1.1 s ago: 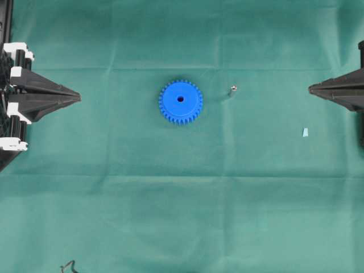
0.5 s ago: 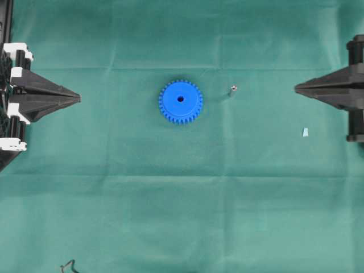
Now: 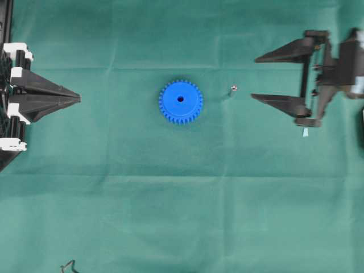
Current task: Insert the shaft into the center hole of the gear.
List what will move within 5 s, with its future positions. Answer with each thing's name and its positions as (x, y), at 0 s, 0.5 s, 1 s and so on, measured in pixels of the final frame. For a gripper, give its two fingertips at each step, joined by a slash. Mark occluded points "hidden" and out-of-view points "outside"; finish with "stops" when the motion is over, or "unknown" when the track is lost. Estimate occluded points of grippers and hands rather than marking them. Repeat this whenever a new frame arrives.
small metal shaft: (233, 90) (233, 90) (233, 90) (233, 89) (233, 89) (234, 83) (233, 82) (198, 88) (187, 89) (183, 94) (182, 94)
right gripper: (255, 60)/(251, 96) (233, 72)/(229, 101) (233, 74)/(228, 101) (232, 84)/(231, 90) (232, 84)/(231, 90) (234, 77)/(233, 85) (233, 76)/(231, 84) (197, 82)/(196, 90) (186, 83)/(186, 92) (183, 88)/(182, 96) (181, 90)/(181, 97)

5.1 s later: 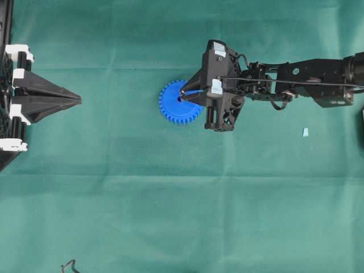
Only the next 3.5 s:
right gripper: (181, 90)/(181, 97) (179, 87)/(179, 94) (178, 87)/(178, 94) (177, 90)/(177, 97) (178, 92)/(178, 99) (178, 90)/(177, 101) (179, 83)/(177, 104) (178, 80)/(175, 108)

